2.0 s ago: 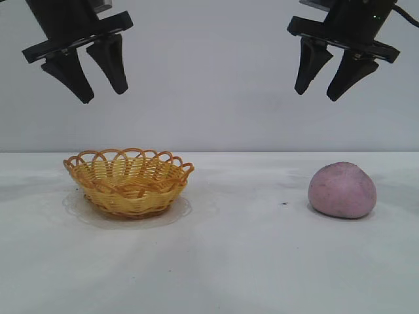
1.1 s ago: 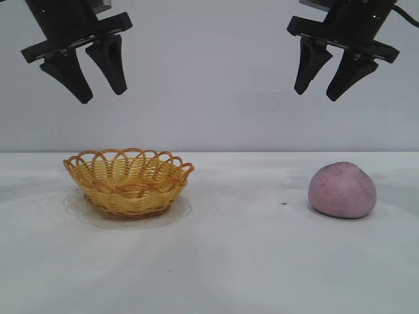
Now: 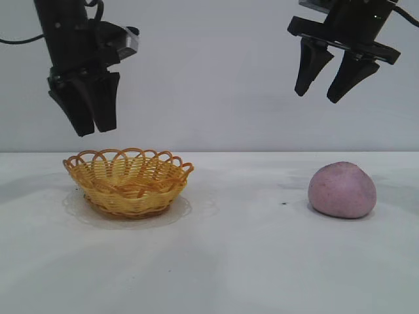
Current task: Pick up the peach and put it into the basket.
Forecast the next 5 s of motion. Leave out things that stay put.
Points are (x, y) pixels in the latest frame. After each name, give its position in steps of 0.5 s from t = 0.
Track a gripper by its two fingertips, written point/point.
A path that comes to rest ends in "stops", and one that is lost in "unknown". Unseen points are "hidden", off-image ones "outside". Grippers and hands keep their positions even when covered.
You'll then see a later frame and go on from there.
yellow wicker basket: (128, 183) (128, 183) (131, 182) (164, 136) (181, 127) (204, 151) (211, 164) (210, 175) (210, 186) stops
left gripper: (86, 134)/(107, 130) (97, 159)/(114, 161) (102, 171)/(109, 173) (113, 116)/(122, 118) (112, 119)/(122, 112) (131, 157)/(138, 144) (136, 173)/(152, 155) (126, 183)/(160, 158) (115, 194)/(168, 161) (83, 157)/(127, 136) (39, 137)/(63, 128)

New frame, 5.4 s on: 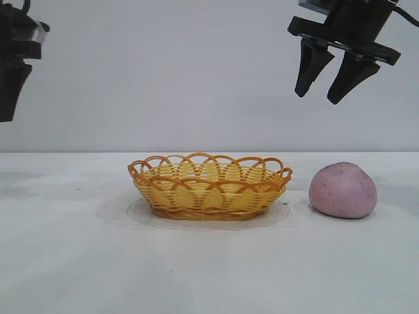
right gripper: (299, 95)/(333, 102) (299, 95)/(333, 102) (300, 96)/(333, 103) (300, 96)/(334, 103) (302, 80)/(335, 88) (305, 62)/(338, 70) (317, 64)/(351, 74) (332, 69)/(366, 82) (333, 95)/(368, 107) (323, 136)/(357, 144) (325, 148)/(359, 148)

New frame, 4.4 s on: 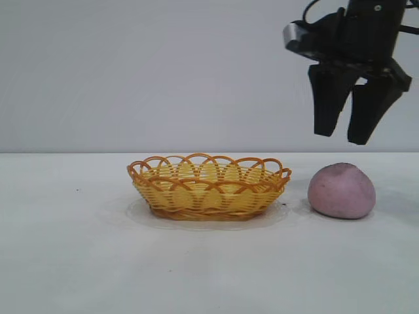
pink peach: (342, 190) (342, 190) (342, 191) (339, 156) (282, 116) (229, 138) (208, 170) (203, 179) stops
right gripper: (323, 135)/(357, 143) (325, 145)/(360, 146) (328, 173)/(351, 168) (330, 144)/(346, 137) (277, 102)/(293, 94) (225, 125)/(240, 117) (199, 149)/(225, 148) (201, 143)/(237, 146) (307, 122)/(342, 124) (402, 121)/(409, 123) outside

